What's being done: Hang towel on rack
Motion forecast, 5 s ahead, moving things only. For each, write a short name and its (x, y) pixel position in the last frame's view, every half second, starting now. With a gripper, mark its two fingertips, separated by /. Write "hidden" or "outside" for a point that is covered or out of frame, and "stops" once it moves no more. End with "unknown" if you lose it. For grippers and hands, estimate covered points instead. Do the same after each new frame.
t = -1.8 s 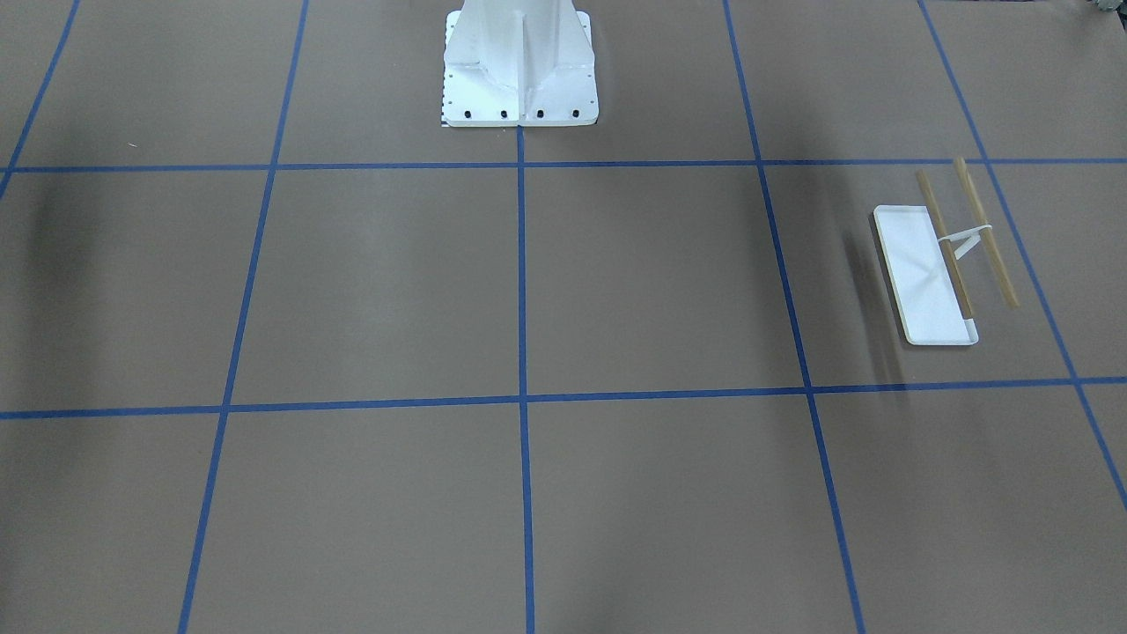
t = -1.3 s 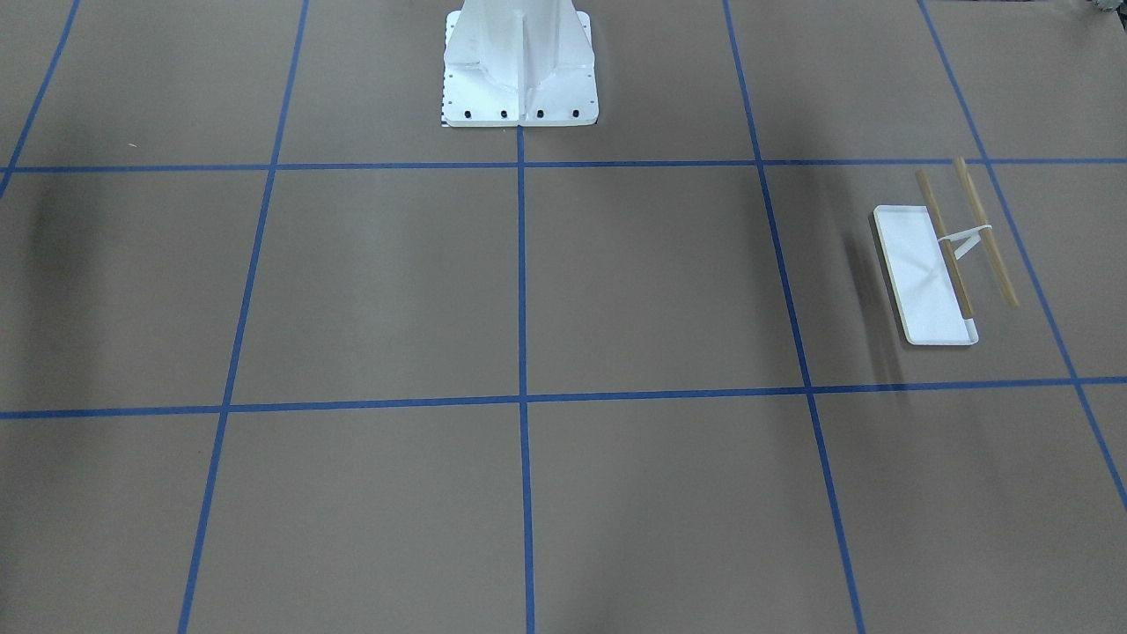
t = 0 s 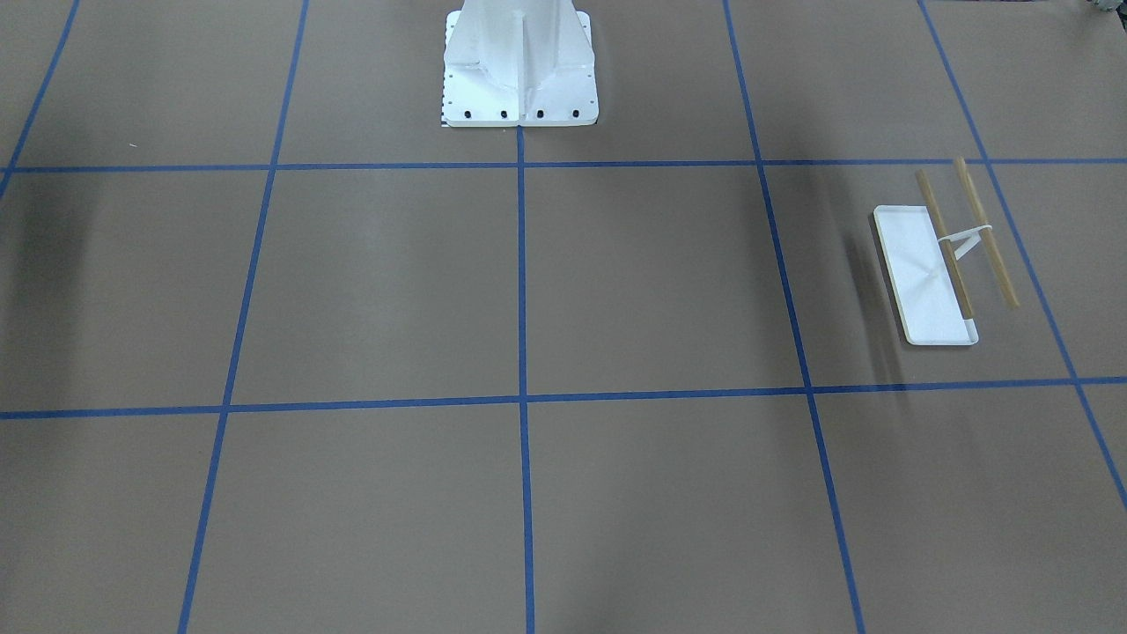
robot's left gripper: outside outside outside outside outside outside outside outside outside outside/(1086, 243) (1042, 266)/(1006, 272)
robot's right gripper: outside outside outside outside outside outside outside outside outside outside (82, 339)/(80, 339)

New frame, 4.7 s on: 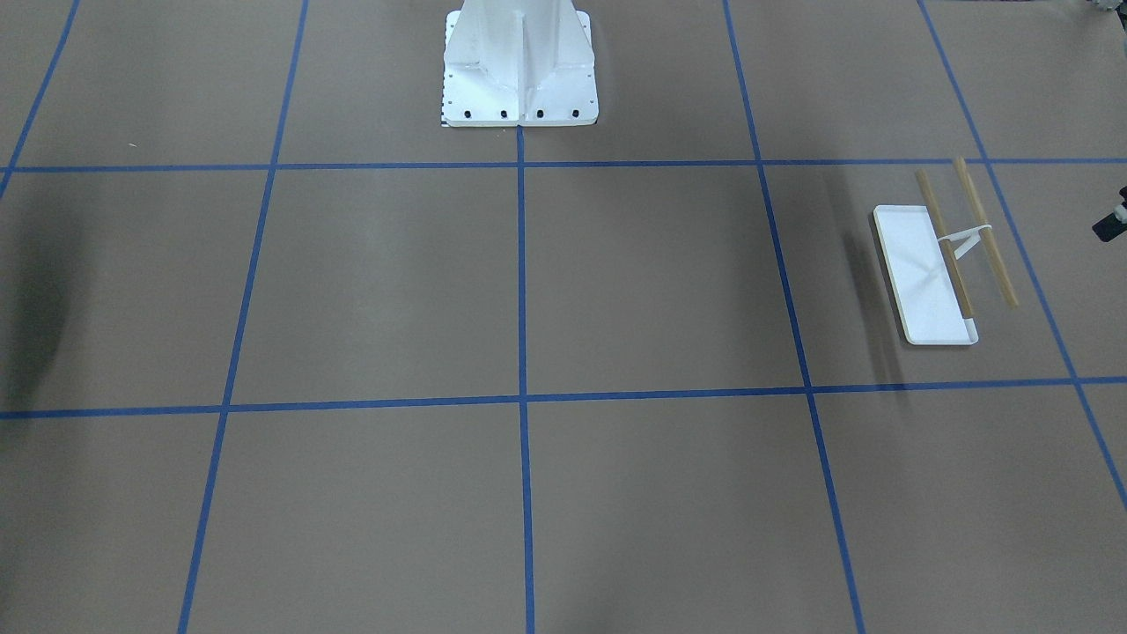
blue towel: hidden hidden hidden (472, 310) (508, 319) (543, 327) (555, 313) (564, 297) (557, 284) (542, 271) (528, 259)
robot's left gripper: (1105, 257)/(1062, 253) (1015, 269)/(982, 280) (934, 284)/(908, 310) (766, 246)/(756, 294) (678, 235)/(684, 288) (641, 238)/(653, 291) (620, 233)/(634, 288) (617, 238)/(633, 293) (615, 244)/(630, 293) (615, 268)/(617, 274) (618, 270)/(619, 271)
robot's right gripper: outside (156, 330)/(154, 330) (369, 285)/(368, 284) (490, 275)/(489, 275) (517, 297)/(517, 296) (539, 291)/(538, 289) (559, 279)/(559, 278) (575, 257)/(574, 256) (572, 237)/(571, 236) (507, 211)/(507, 210) (488, 209)/(487, 208)

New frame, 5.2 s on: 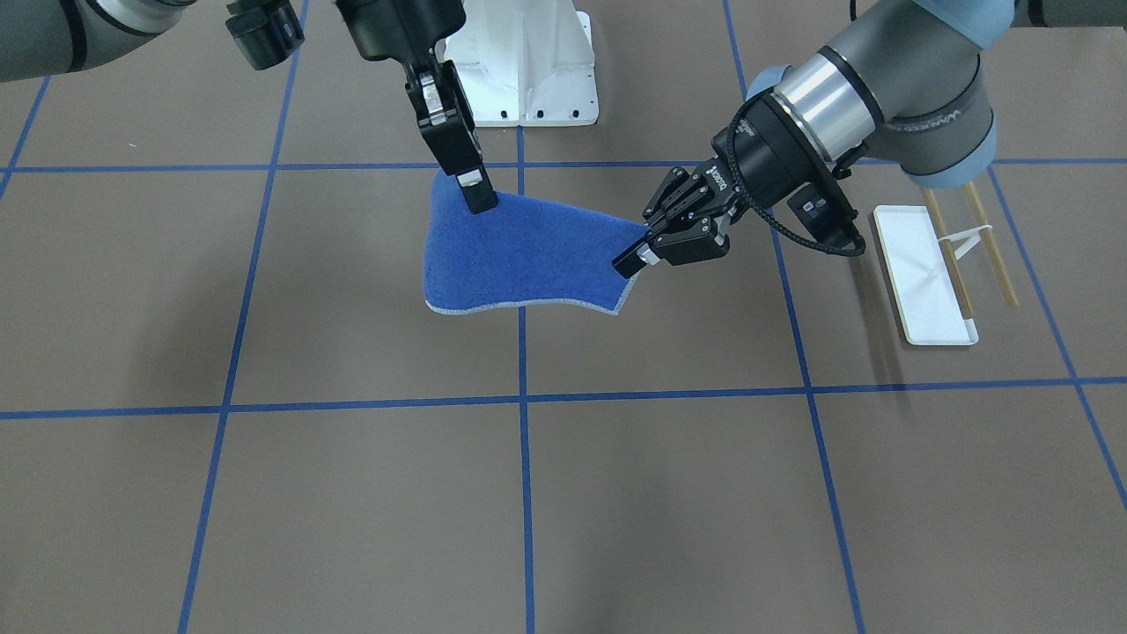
blue towel: (521, 254) (598, 267) (705, 272) (877, 259) (906, 239) (940, 233) (976, 231) (966, 235) (956, 237) stops
robot's left gripper: (619, 270)/(619, 271) (649, 256)/(649, 257) (764, 246)/(764, 246) (918, 231)/(917, 230) (967, 214)/(966, 214) (1029, 211)/(1029, 210) (1069, 225)/(1068, 225) (1080, 232)/(1079, 231) (1093, 237)/(1077, 233) outside/(1104, 221) outside
robot's right gripper: (486, 208)/(485, 207) (482, 218)/(476, 193) (439, 238)/(426, 198) (394, 265)/(372, 226) (382, 274)/(359, 234) (349, 292)/(319, 253) (313, 309)/(281, 268) (285, 321)/(249, 280) (262, 327)/(219, 288) (219, 320)/(166, 284) (94, 297)/(13, 277)

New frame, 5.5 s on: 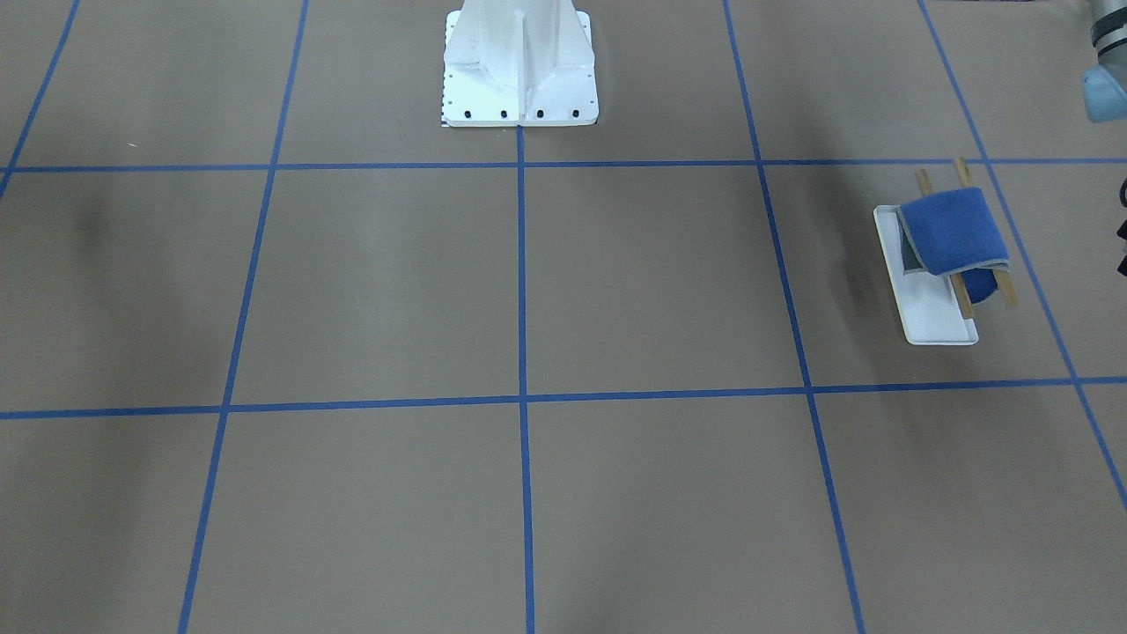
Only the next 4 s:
robot's left gripper: outside/(1125, 278) outside outside outside outside outside outside stops

